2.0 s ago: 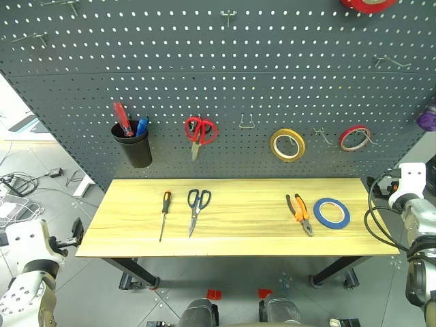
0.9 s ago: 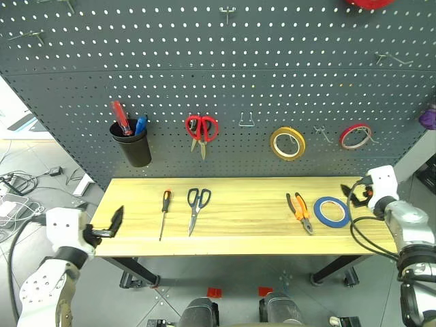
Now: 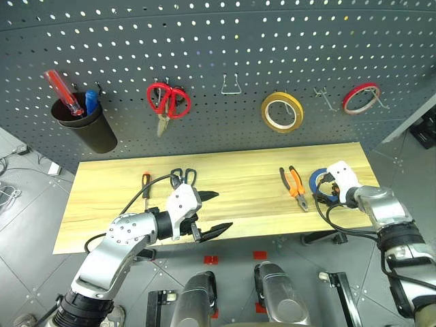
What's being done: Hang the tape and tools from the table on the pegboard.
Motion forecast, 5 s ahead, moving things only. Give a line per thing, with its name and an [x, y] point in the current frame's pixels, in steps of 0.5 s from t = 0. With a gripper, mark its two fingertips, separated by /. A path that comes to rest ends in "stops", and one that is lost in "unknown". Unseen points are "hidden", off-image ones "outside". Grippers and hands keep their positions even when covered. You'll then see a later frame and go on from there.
blue tape roll: [326, 185] [327, 183] [351, 166] [336, 121] [315, 107] [307, 101] [307, 100] [308, 106] [306, 111] [309, 109] [310, 108]
orange-handled pliers: [294, 187] [294, 187] [294, 187] [286, 184] [286, 184] [283, 183] [281, 182] [280, 182] [275, 184] [241, 136] [208, 54]
blue-handled scissors: [182, 190] [181, 189] [181, 189] [174, 193] [172, 195] [170, 194] stops
orange and black screwdriver: [146, 196] [145, 196] [145, 196] [137, 200] [135, 201] stops
left gripper: [219, 194]/[233, 223] [229, 193]/[241, 225] [239, 178]/[253, 210] [233, 147]/[251, 178] [227, 155]/[245, 185] [209, 177]/[221, 209] [194, 196]/[202, 228] [193, 198]/[201, 230] [190, 198]/[199, 229] [171, 175]/[191, 199] [162, 143]/[190, 161]
right gripper: [314, 196]/[330, 189] [315, 191]/[324, 187] [336, 179]/[343, 175] [309, 141]/[321, 137] [297, 127]/[311, 119] [284, 158]/[303, 149] [274, 187]/[290, 182] [273, 186]/[286, 182] [272, 190]/[282, 186] [240, 152]/[251, 146] [206, 80]/[219, 74]

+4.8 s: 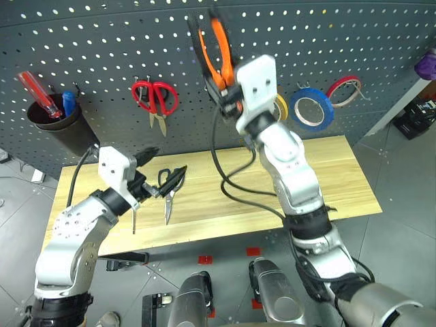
blue tape roll: [311, 109] [309, 108] [313, 107] [319, 107] [321, 107] [322, 107] [320, 107] stops
orange-handled pliers: [216, 60] [197, 45] [192, 39] [210, 54] [218, 62] [224, 67] [224, 67] [223, 67] [223, 67] [222, 67] [219, 67]
blue-handled scissors: [170, 191] [169, 191] [170, 190] [174, 187] [174, 187] [175, 186] [174, 183] [174, 187] [176, 151] [165, 114] [155, 109]
left gripper: [159, 148]/[187, 166] [166, 135]/[195, 154] [169, 128]/[199, 147] [165, 136]/[195, 152] [150, 166]/[183, 173] [143, 187]/[173, 188] [157, 191]/[175, 191] [167, 199]/[176, 199] [169, 165]/[176, 166] [159, 132]/[167, 134] [149, 132]/[169, 136]
right gripper: [213, 87]/[227, 80] [194, 71]/[207, 65] [189, 65]/[203, 59] [205, 87]/[219, 79] [204, 137]/[222, 119] [204, 185]/[219, 159] [203, 187]/[218, 160] [212, 184]/[226, 156] [216, 179]/[230, 145] [215, 172]/[230, 134] [211, 164]/[226, 126]

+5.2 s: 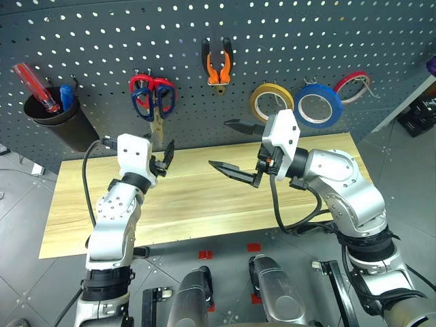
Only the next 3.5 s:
blue tape roll: [317, 106] [320, 103] [325, 99] [324, 100] [324, 106] [322, 108] [309, 110] [303, 119]
orange-handled pliers: [218, 67] [219, 63] [221, 55] [221, 57] [228, 61] [228, 65] [216, 71] [214, 84]
blue-handled scissors: [154, 110] [155, 108] [153, 103] [152, 104] [161, 104] [162, 107] [154, 114] [156, 123]
orange and black screwdriver: [134, 197] [134, 193] [132, 191] [126, 210] [106, 134] [20, 44] [42, 90] [62, 107]
left gripper: [146, 136]/[174, 140] [111, 183]/[138, 183] [126, 178]/[137, 178] [125, 200]/[132, 200] [106, 124]/[116, 125] [5, 0]/[19, 0] [1, 28]/[19, 20] [74, 94]/[112, 98]
right gripper: [208, 161]/[223, 123] [189, 176]/[208, 149] [180, 186]/[199, 156] [193, 174]/[209, 141] [196, 156]/[212, 117] [190, 114]/[215, 80] [190, 118]/[214, 84] [216, 159]/[237, 131]

